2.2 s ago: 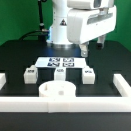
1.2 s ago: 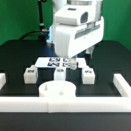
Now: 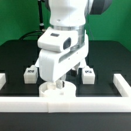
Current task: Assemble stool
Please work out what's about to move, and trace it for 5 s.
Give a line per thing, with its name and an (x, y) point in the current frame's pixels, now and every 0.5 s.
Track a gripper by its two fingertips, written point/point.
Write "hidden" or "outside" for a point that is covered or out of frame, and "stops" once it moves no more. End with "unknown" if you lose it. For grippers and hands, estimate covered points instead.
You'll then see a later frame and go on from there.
round white stool seat: (58, 91) (58, 91) (58, 91) (58, 91) (65, 91) (82, 91) (97, 91) (99, 91) (102, 91) (103, 91) (103, 91)
gripper: (61, 86)/(72, 76) (60, 91)/(71, 81) (62, 89)/(69, 83) (66, 86)/(66, 86) (70, 86)/(70, 86) (90, 86)/(90, 85) (103, 86)/(103, 86) (108, 86)/(108, 85) (105, 87)/(110, 79) (97, 74)/(106, 65) (80, 74)/(92, 66)

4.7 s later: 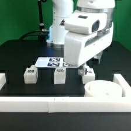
white stool leg with tags: (88, 75) (88, 75) (88, 75) (88, 75) (88, 75) (88, 75) (88, 75) (88, 75) (89, 75) (91, 65) (93, 61)
gripper: (85, 74)/(95, 65) (79, 74)/(93, 66) (76, 73)/(97, 70) (79, 73)/(101, 74) (77, 71)/(99, 72) (79, 71)/(100, 70) (79, 75)/(100, 75) (79, 76)/(99, 76) (84, 76)/(94, 76) (86, 65)/(97, 64) (87, 64)/(97, 63)

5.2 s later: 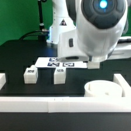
white stool leg with tags: (93, 61) (97, 62) (102, 60) (104, 63) (112, 65) (116, 66) (119, 68) (117, 72) (117, 73) (115, 74) (115, 74)
gripper: (87, 61)/(99, 61) (90, 60)/(103, 59) (95, 56)/(107, 55) (96, 57)/(109, 56) (106, 58)/(118, 57) (108, 59)/(120, 58) (112, 61)/(124, 60) (110, 65)/(123, 64) (109, 66)/(121, 65) (107, 68)/(124, 66) (104, 66)/(126, 64)

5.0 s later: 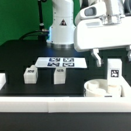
white stool leg with tags: (115, 74) (115, 74) (115, 74) (115, 74) (115, 74) (115, 74) (116, 74) (119, 74) stops
gripper: (104, 66)/(126, 64) (105, 59)/(128, 56) (99, 62)/(123, 59) (102, 60)/(126, 56) (103, 61)/(127, 57) (102, 59)/(127, 59) (105, 61)/(130, 61) (113, 65)/outside (106, 65)/outside (107, 66)/outside (112, 67)/(126, 66)

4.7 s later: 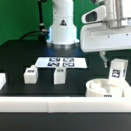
white stool leg with tags: (118, 74) (119, 74) (120, 75) stops
gripper: (109, 67)/outside (112, 67)/(126, 66) (113, 67)/(124, 67) (117, 66)/(123, 68) (116, 64)/(129, 66) (112, 64)/outside (110, 65)/outside (114, 66)/outside (125, 66)/outside (123, 69)/(120, 65) (122, 70)/(116, 67)

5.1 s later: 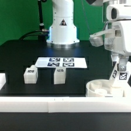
round white stool seat: (105, 90) (105, 91) (100, 90) (102, 90) (103, 90) (104, 89) (104, 89) (103, 88) stops
white stool leg with tags: (120, 76) (121, 76) (116, 77) (116, 77) (115, 77) (114, 77) (113, 76) (110, 76) stops
gripper: (122, 71)/(116, 68) (120, 70)/(117, 68) (113, 71)/(117, 69) (109, 71)/(119, 69) (108, 71)/(122, 70) (111, 71)/(122, 70) (116, 70)/(121, 71) (119, 70)/(119, 72) (117, 58)/(128, 57) (112, 60)/outside (111, 58)/outside

